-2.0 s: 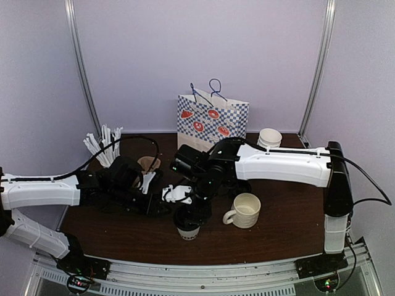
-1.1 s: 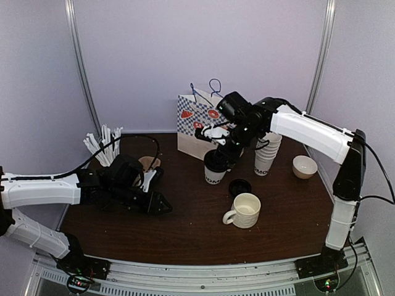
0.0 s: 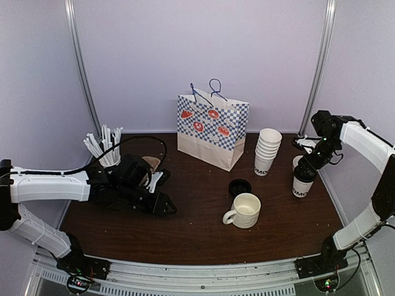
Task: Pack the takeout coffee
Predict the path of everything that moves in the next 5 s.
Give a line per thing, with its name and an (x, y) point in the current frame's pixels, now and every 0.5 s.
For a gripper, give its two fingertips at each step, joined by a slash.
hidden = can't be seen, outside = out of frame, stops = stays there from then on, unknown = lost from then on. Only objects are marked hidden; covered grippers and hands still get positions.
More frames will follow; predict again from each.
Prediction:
white paper cup: (268, 143) (268, 143) (268, 143) (268, 143) (268, 143) (268, 143) (269, 143) (271, 142) (273, 134) (276, 123) (248, 145)
robot's left gripper: (167, 210)/(176, 211) (169, 207)/(179, 209) (169, 207)/(179, 209) (174, 197)/(185, 200) (175, 198)/(186, 201) (175, 198)/(186, 201) (176, 200)/(187, 203) (176, 200)/(187, 203) (176, 202)/(187, 205) (175, 201)/(186, 204) (164, 185)/(177, 189)
robot's right gripper: (300, 175)/(311, 167) (302, 179)/(315, 171) (303, 163)/(317, 156) (278, 137)/(284, 131) (263, 138)/(268, 133) (264, 141)/(266, 139) (264, 143)/(266, 141) (265, 144)/(266, 143) (270, 129)/(270, 129) (277, 118)/(277, 118) (244, 147)/(244, 147)

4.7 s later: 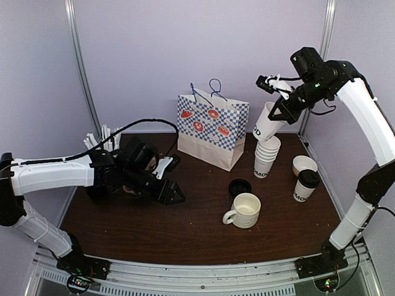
white paper cup: (268, 121) (230, 166) (196, 206) (195, 209) (195, 212) stops
black plastic lid: (239, 187) (239, 187) (239, 187) (239, 187) (239, 187) (239, 187) (239, 187) (239, 188) (239, 188) (238, 180) (229, 170)
robot's left gripper: (173, 196)/(184, 200) (154, 173)/(169, 176) (142, 173)/(158, 176) (143, 173)/(160, 176) (144, 174)/(161, 177) (144, 174)/(161, 177) (147, 175)/(163, 178) (148, 175)/(164, 178) (149, 175)/(166, 178) (149, 174)/(166, 178) (162, 172)/(177, 179)
robot's right gripper: (270, 118)/(270, 118) (219, 177)/(219, 177) (198, 210)/(198, 210) (195, 215)/(195, 215) (196, 220)/(195, 215) (202, 201)/(201, 194) (233, 178)/(235, 174) (235, 197)/(237, 191) (235, 198)/(237, 193) (236, 192)/(236, 192) (223, 173)/(223, 172)

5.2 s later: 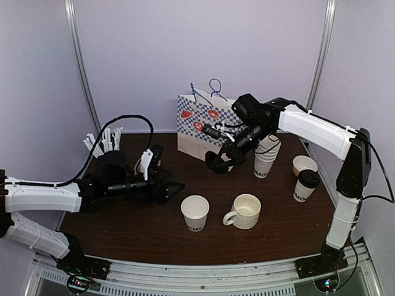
black plastic lid: (216, 163) (211, 166) (211, 166) (208, 166) (208, 166) (208, 166) (202, 167) (183, 179) (181, 194) (189, 205) (193, 205)
robot's left gripper: (172, 172)/(184, 185) (190, 160)/(201, 177) (200, 160)/(212, 180) (199, 159)/(214, 177) (199, 159)/(214, 176) (200, 160)/(214, 176) (195, 163)/(208, 178) (177, 168)/(188, 184) (175, 184)/(185, 202) (181, 193)/(189, 212) (185, 194)/(192, 213)
robot's right gripper: (214, 168)/(214, 168) (211, 170)/(211, 170) (210, 169)/(210, 169) (208, 169)/(208, 169) (207, 168)/(207, 168) (207, 168)/(207, 168) (214, 169)/(213, 169) (238, 159)/(240, 156) (240, 157)/(243, 154) stops

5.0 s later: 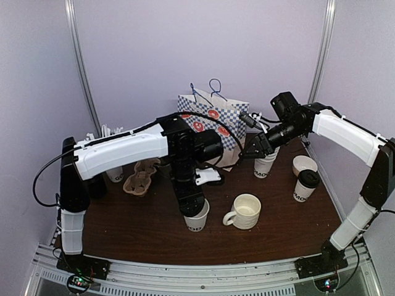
robot's left gripper: (185, 193)/(192, 213) (185, 193)/(194, 217) (173, 170)/(186, 196) (162, 198)/(178, 203) (175, 197)/(186, 196) (175, 197)/(184, 195) (176, 200)/(185, 199) (176, 201)/(185, 200) (171, 192)/(181, 190) (173, 204)/(181, 202) (174, 206)/(183, 204)
robot's right gripper: (240, 157)/(243, 154) (240, 157)/(244, 155) (240, 159)/(243, 156) (216, 192)/(218, 190) (211, 202)/(213, 201) (208, 203)/(210, 203) stops

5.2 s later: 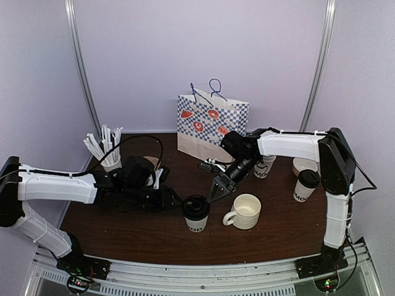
robot's left gripper: (175, 206)/(183, 204) (170, 199)/(180, 196) (175, 205)/(184, 202) (175, 205)/(184, 202) (175, 207)/(182, 204) (176, 209)/(184, 206) (178, 208)/(185, 205) (178, 206)/(185, 205) (173, 196)/(184, 195) (178, 192)/(189, 191) (187, 200)/(197, 198)
robot's right gripper: (208, 202)/(210, 202) (208, 203)/(210, 203) (208, 203)/(211, 203) (208, 203)/(211, 203) (208, 203)/(211, 203) (209, 204)/(211, 204) (210, 206)/(213, 207) (210, 207)/(214, 206) (212, 191)/(216, 190) (223, 200)/(224, 196) (211, 219)/(214, 216)

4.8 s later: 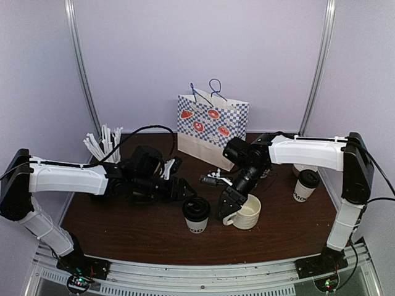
robot's left gripper: (185, 197)/(196, 195) (186, 200)/(194, 199) (185, 201)/(192, 198) (182, 201)/(191, 198) (157, 177)/(179, 179) (153, 129)/(169, 139) (146, 134)/(163, 143) (144, 133)/(160, 142) (142, 131)/(158, 139) stops
robot's right gripper: (217, 219)/(220, 215) (205, 214)/(209, 212) (206, 217)/(211, 215) (207, 212)/(212, 210) (217, 192)/(220, 185) (217, 179)/(218, 157) (198, 204)/(197, 181) (197, 212)/(194, 189) (194, 219)/(190, 196) stops

